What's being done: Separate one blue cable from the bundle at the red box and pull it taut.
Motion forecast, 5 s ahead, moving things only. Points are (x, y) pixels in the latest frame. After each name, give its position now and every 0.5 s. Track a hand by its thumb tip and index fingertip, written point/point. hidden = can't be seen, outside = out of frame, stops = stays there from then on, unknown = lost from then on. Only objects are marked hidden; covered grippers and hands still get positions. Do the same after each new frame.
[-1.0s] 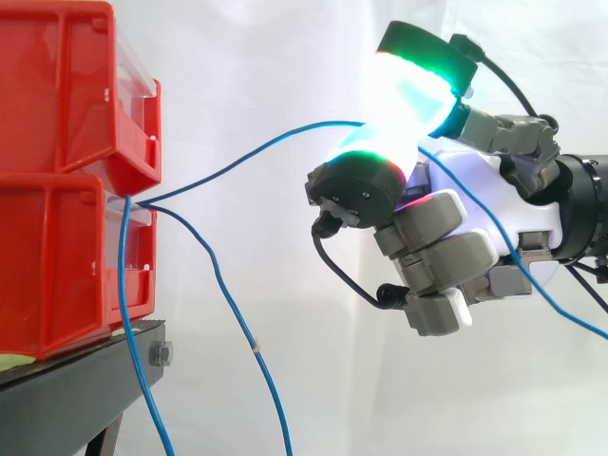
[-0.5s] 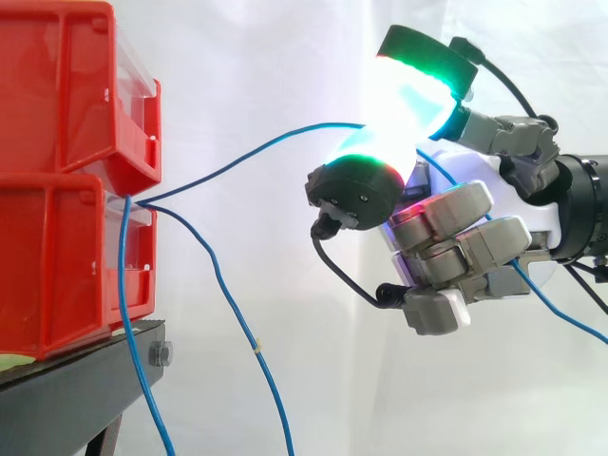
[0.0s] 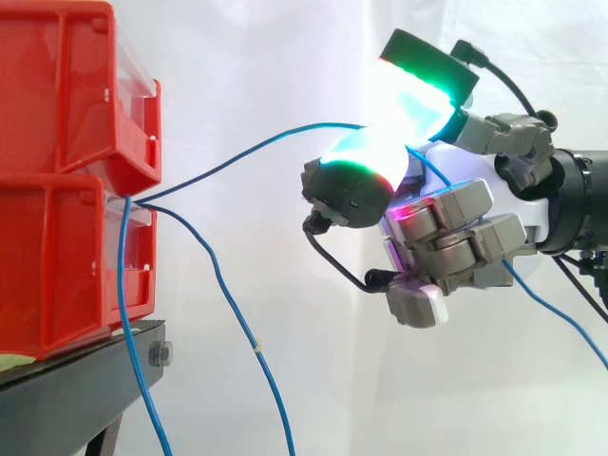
thin blue cable: (418, 155) (415, 155) (410, 161) (409, 166) (407, 166) (404, 165) (404, 163) (404, 167) (405, 170) (406, 173) (411, 184)
five-fingered robot hand: (386, 123)/(378, 135) (393, 126)/(372, 137) (385, 116)/(365, 144) (377, 138)/(370, 146) (381, 142)/(370, 148) (386, 146)/(371, 150) (387, 134)/(371, 149) (378, 143)/(371, 154) (377, 146)/(372, 157) (378, 147)/(372, 159) (383, 157)/(378, 169)

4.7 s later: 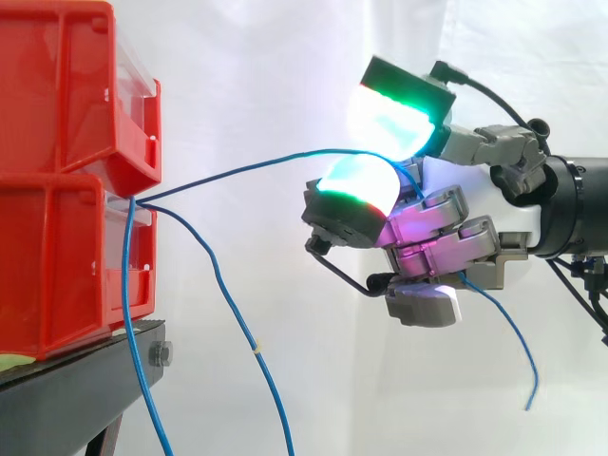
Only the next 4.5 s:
thin blue cable: (407, 174) (413, 190) (423, 218) (432, 252) (435, 266) stops
five-fingered robot hand: (378, 147)/(372, 160) (386, 164)/(381, 175) (402, 199)/(397, 208) (423, 243)/(417, 252) (432, 260)/(425, 269) stops

